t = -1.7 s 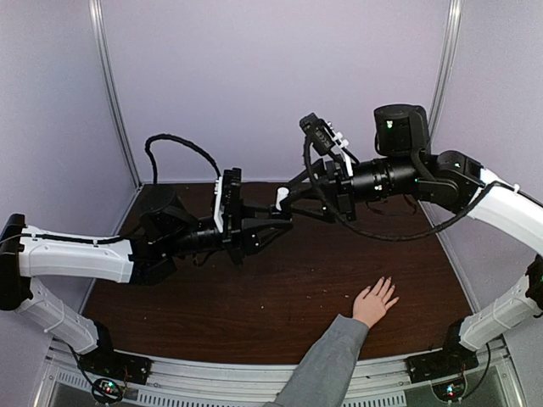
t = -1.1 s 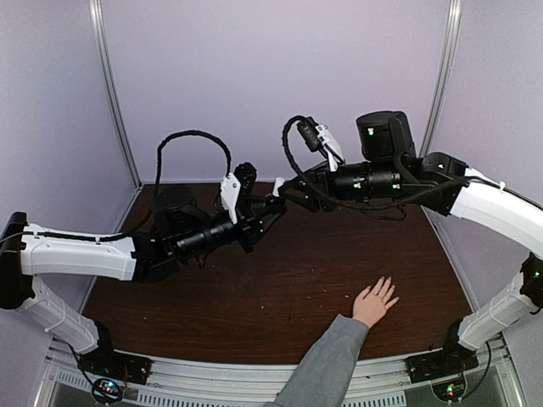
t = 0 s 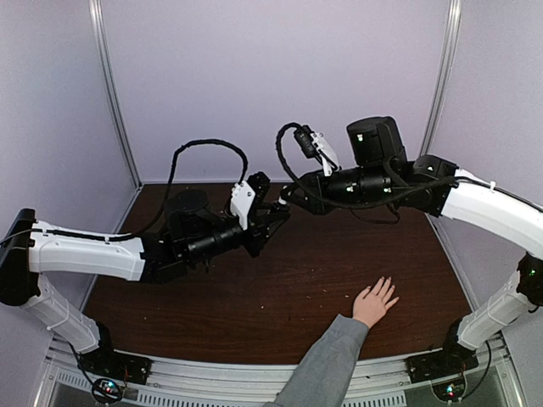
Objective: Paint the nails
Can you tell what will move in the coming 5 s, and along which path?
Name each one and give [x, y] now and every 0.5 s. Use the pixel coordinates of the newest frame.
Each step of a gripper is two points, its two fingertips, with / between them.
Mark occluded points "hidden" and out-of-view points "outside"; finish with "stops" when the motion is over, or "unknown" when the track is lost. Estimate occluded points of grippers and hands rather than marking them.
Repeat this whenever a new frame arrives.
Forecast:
dark nail polish bottle: [280, 209] [286, 223] [291, 235] [292, 235] [285, 213] [282, 210] [282, 209] [282, 211] [285, 217] [289, 233] [291, 228]
white cap with brush: [284, 196] [290, 209] [295, 221] [295, 221] [289, 198] [287, 196] [287, 196] [287, 197] [290, 203] [292, 219] [293, 213]
robot's left gripper: [283, 209]/[289, 216] [295, 220]/[298, 229] [303, 243]/[300, 253] [301, 237]/[300, 248] [290, 212]/[294, 220] [286, 211]/[291, 219] [282, 208]/[289, 215] [282, 208]/[288, 215] [291, 218]/[295, 227] [299, 239]/[298, 250] [299, 227]/[300, 237]
robot's right gripper: [282, 195]/[286, 193] [290, 202]/[292, 198] [296, 222]/[295, 216] [296, 221]/[296, 195] [289, 192]/[303, 179] [282, 189]/[297, 183] [282, 194]/[292, 192] [282, 192]/[286, 191] [287, 199]/[289, 196] [291, 217]/[290, 212] [289, 215]/[290, 194]

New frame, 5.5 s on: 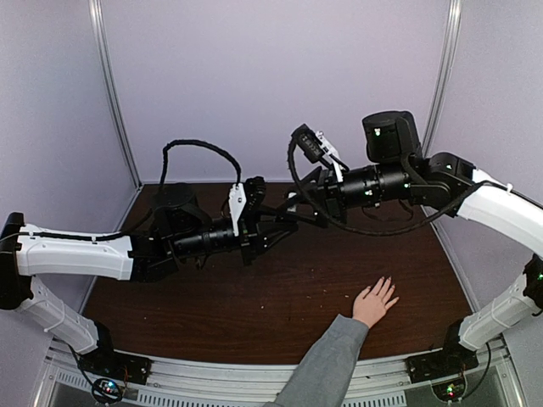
dark nail polish bottle: [287, 220] [284, 217] [284, 217] [283, 216] [283, 215] [282, 213] [283, 215] [286, 225] [290, 234] [293, 236] [294, 239]
white cap with brush: [292, 203] [291, 203] [291, 203] [291, 203] [291, 201] [289, 200] [289, 201] [293, 212] [297, 221] [301, 219] [305, 217]
robot's left gripper: [293, 217]/[296, 226] [289, 215]/[293, 224] [289, 215]/[293, 224] [288, 213]/[293, 223] [288, 213]/[293, 222] [287, 211]/[292, 220] [288, 211]/[292, 220] [295, 229]/[297, 240] [298, 235]/[299, 246] [301, 240]/[302, 250] [301, 243]/[302, 253]
robot's right gripper: [279, 210]/[286, 197] [281, 202]/[287, 194] [280, 208]/[285, 201] [282, 205]/[287, 199] [285, 201]/[290, 194] [285, 201]/[290, 195] [286, 201]/[288, 197] [293, 218]/[293, 213] [296, 223]/[296, 218] [303, 219]/[302, 213] [304, 219]/[304, 213]

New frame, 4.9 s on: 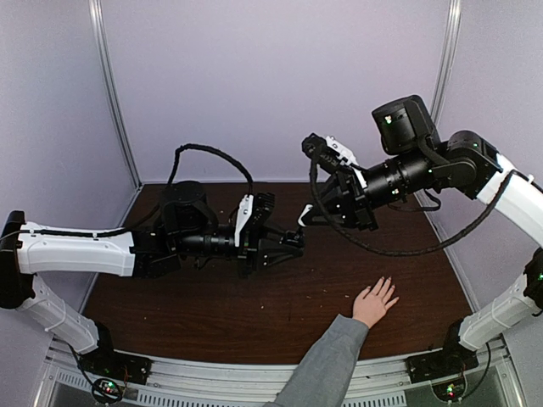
white cap with brush: [305, 217] [305, 216] [305, 217] [307, 216] [308, 215] [309, 212] [312, 207] [313, 208] [310, 209] [307, 212] [306, 214]
robot's right gripper: [304, 219]/[304, 214] [304, 218]/[304, 212] [304, 220]/[304, 214] [305, 222]/[304, 216] [308, 220]/[307, 213] [308, 215]/[308, 209] [311, 210]/[311, 204] [312, 211]/[312, 205] [309, 213]/[309, 206] [306, 215]/[306, 209] [306, 218]/[305, 212]

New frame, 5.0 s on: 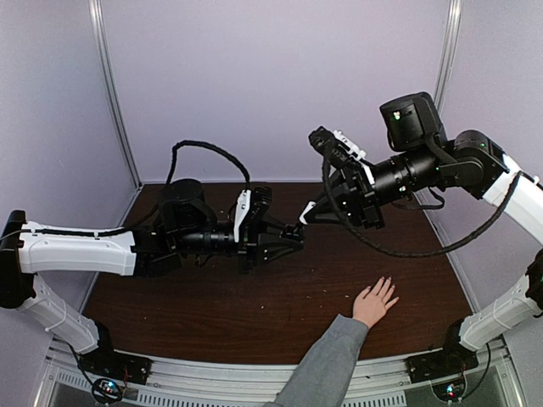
dark nail polish bottle: [293, 233] [291, 230] [288, 226] [291, 229] [291, 229] [293, 231] [295, 230] [294, 218] stops
white cap with brush: [306, 215] [331, 191] [363, 220] [386, 248] [392, 246] [375, 192] [335, 176] [317, 189] [311, 189] stops
robot's left gripper: [301, 235]/[301, 245] [298, 233]/[299, 242] [295, 229]/[297, 238] [298, 233]/[299, 242] [297, 233]/[299, 241] [298, 234]/[300, 243] [301, 233]/[303, 242] [300, 219]/[302, 229] stops
robot's right gripper: [306, 218]/[305, 212] [331, 193]/[332, 188] [362, 219]/[365, 217] [385, 249]/[388, 248] [390, 251]/[393, 251] [374, 188]/[375, 189] [335, 173]/[335, 172] [316, 190]/[316, 189] [311, 189]/[311, 189] stops

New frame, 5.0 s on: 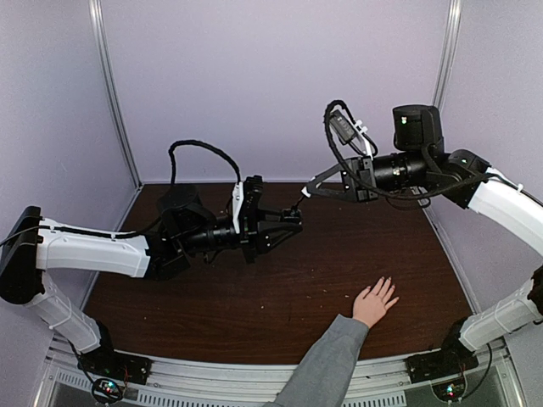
white cap with brush: [307, 190] [306, 191] [307, 192] [312, 189] [315, 188] [314, 188] [313, 188] [313, 190] [312, 193] [318, 193] [334, 189]
robot's right gripper: [307, 189]/[308, 189] [306, 190]/[306, 190] [307, 192]/[308, 191] [315, 183]/[315, 182] [314, 193]/[315, 189] [314, 195]/[316, 188] [312, 191]/[314, 185] [310, 196]/[312, 189] [309, 196]/[311, 189] [312, 196]/[314, 189] [324, 189]/[326, 182]

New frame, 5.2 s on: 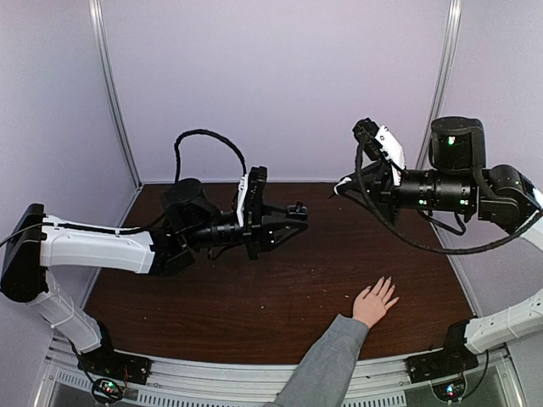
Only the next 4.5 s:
dark nail polish bottle: [297, 212] [292, 216] [292, 216] [295, 216] [296, 216] [292, 212] [288, 208] [283, 204] stops
white cap with brush: [341, 187] [398, 226] [407, 253] [407, 266] [403, 271] [401, 273] [400, 274] stops
robot's left gripper: [304, 216]/[306, 224] [299, 219]/[301, 227] [298, 219]/[300, 227] [301, 221]/[303, 229] [302, 220]/[304, 227] [293, 212]/[296, 218] [286, 205]/[290, 212] stops
robot's right gripper: [339, 188]/[342, 183] [394, 223]/[398, 223] [406, 256]/[411, 256] [404, 264]/[408, 265] [402, 268]/[406, 268] [399, 272]/[403, 273] stops

